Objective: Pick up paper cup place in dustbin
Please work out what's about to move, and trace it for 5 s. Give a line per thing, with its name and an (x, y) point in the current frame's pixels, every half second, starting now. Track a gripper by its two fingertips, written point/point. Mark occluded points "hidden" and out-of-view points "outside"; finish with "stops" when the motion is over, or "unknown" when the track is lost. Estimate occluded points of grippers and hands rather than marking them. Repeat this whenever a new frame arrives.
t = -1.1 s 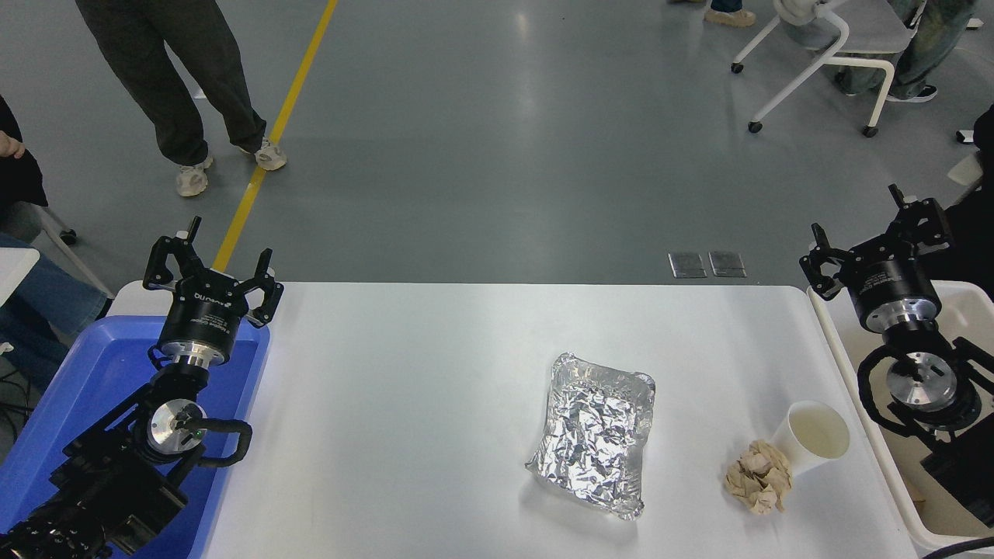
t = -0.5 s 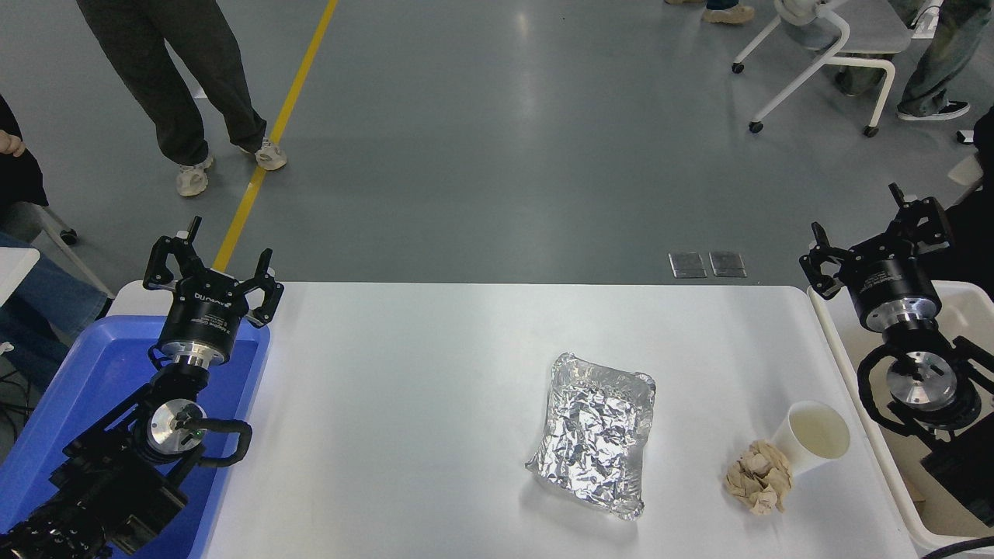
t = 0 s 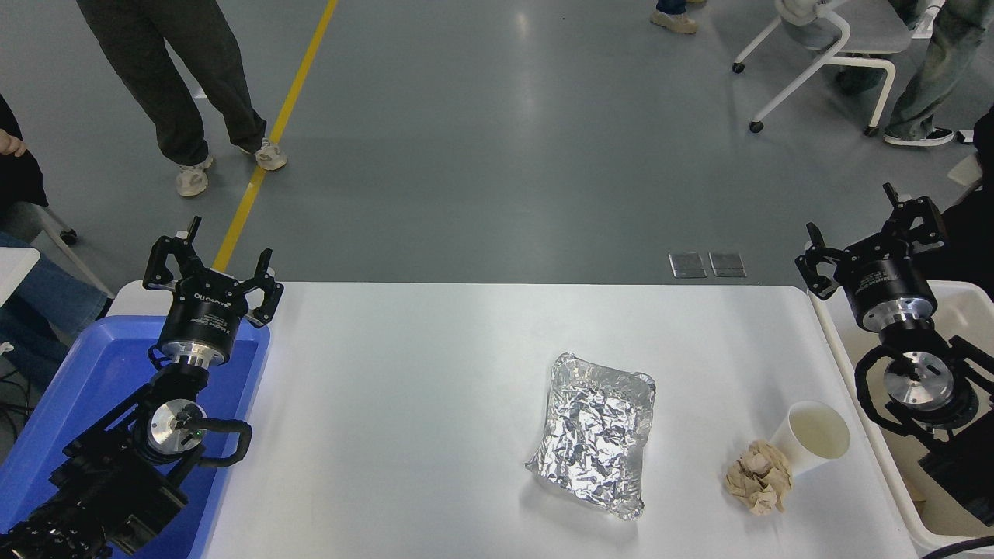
robot's right gripper: (880, 188)/(810, 225) (869, 154)/(803, 198) (852, 65)/(814, 134) (780, 95)/(812, 146) (802, 179)/(860, 223) (820, 296)/(904, 315) (789, 334)/(871, 329) (794, 362)/(874, 358) (822, 391)/(896, 388) (819, 428)/(887, 427) (837, 438)/(859, 438)

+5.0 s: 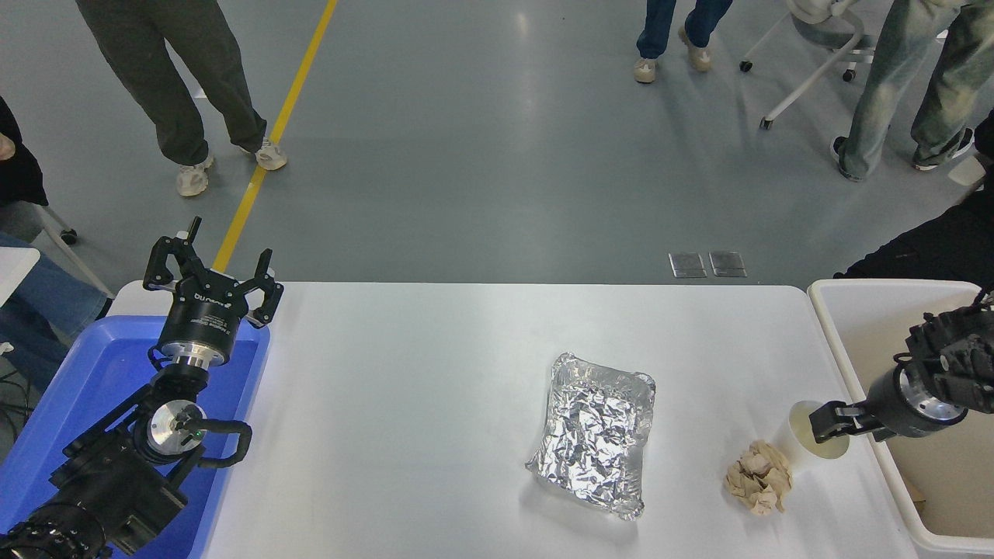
white paper cup: (811, 436) (820, 427) (815, 353) (799, 234) (817, 190) (860, 210) (946, 243) (979, 336) (955, 413) (919, 463) hidden
robot's right gripper: (836, 438)/(861, 438) (844, 424)/(844, 424) (841, 350)/(841, 350) (832, 229)/(832, 229) (845, 190)/(845, 190) (893, 216)/(893, 216) (979, 244)/(979, 244) outside outside (977, 402)/outside (907, 268)/(966, 309)

